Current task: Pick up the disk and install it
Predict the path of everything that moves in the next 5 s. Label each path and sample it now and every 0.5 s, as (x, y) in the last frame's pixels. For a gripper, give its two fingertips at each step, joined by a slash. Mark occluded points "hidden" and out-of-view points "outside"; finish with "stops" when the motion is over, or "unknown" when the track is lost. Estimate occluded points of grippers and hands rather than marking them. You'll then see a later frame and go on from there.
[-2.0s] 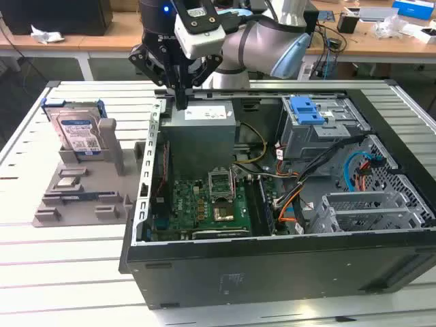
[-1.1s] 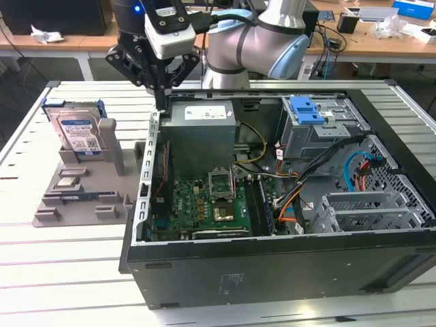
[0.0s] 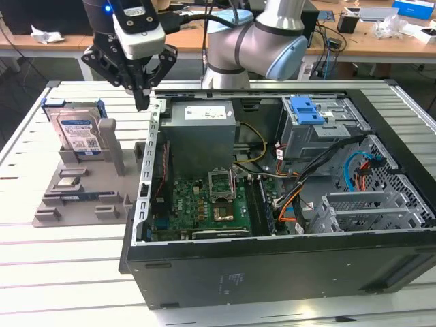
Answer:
black two-finger gripper: (140, 110)/(144, 110) (132, 110)/(136, 110) (123, 110)/(127, 110) (112, 110)/(116, 110) (103, 111)/(108, 110) (95, 111)/(99, 110) (87, 111)/(91, 110) (76, 110)/(80, 110) (68, 109)/(73, 108) (59, 107)/(63, 106) (51, 105)/(56, 104)

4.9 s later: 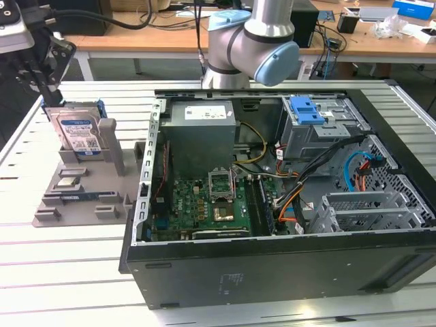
black two-finger gripper: (52, 106)/(57, 105) (47, 103)/(51, 102) (43, 100)/(47, 100) (38, 98)/(42, 98) (36, 97)/(40, 97) stops

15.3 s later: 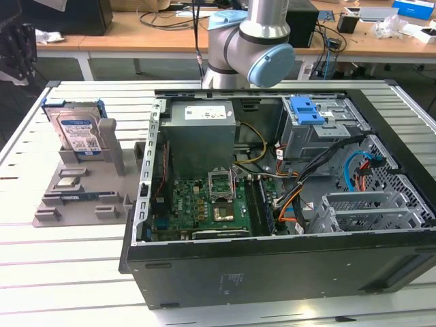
black two-finger gripper: (32, 97)/(34, 95) (32, 97)/(34, 95) (32, 97)/(34, 95) (30, 98)/(35, 92) (27, 101)/(37, 89) (26, 102)/(38, 87) (26, 102)/(39, 87) (26, 101)/(39, 87) (29, 98)/(42, 84) (32, 94)/(45, 81) (34, 93)/(46, 80)

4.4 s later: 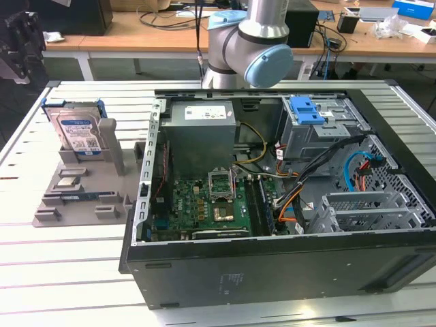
black two-finger gripper: (32, 94)/(44, 81) (33, 93)/(46, 80) (35, 93)/(47, 80) (36, 94)/(48, 81) (38, 95)/(49, 82) (40, 97)/(51, 84) (41, 98)/(52, 85) (44, 100)/(54, 87) (46, 103)/(56, 90) (50, 106)/(60, 93) (53, 111)/(63, 97)

